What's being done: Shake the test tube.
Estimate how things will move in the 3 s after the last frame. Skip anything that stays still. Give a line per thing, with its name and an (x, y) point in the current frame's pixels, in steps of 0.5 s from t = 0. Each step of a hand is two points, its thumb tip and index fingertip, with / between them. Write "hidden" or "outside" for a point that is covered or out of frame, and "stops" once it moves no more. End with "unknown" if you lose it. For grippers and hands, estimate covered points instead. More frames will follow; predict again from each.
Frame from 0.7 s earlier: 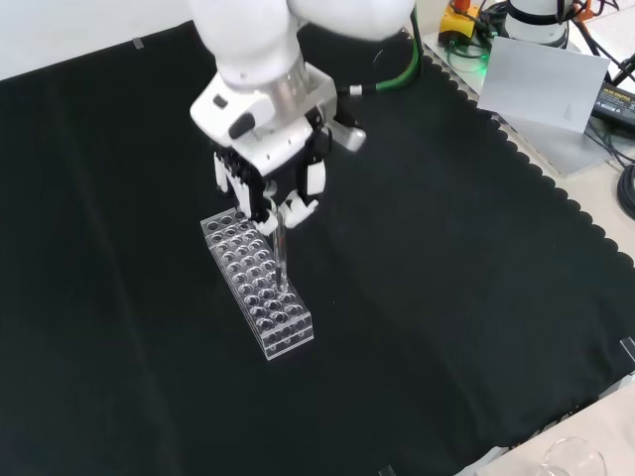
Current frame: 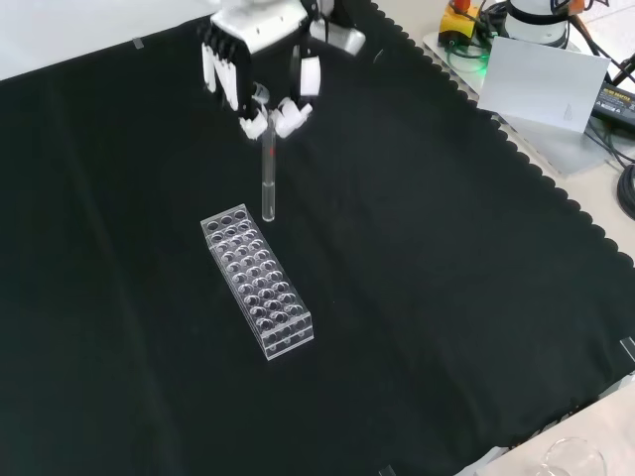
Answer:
clear glass test tube: (269, 166) (304, 142) (255, 101) (207, 56) (195, 35) (236, 81) (291, 118)
white and black robot hand: (280, 128)/(257, 131) (315, 95)/(291, 99) (269, 61)/(246, 63) (233, 34)/(210, 35) outside (253, 39)/(229, 38) (307, 74)/(285, 76)

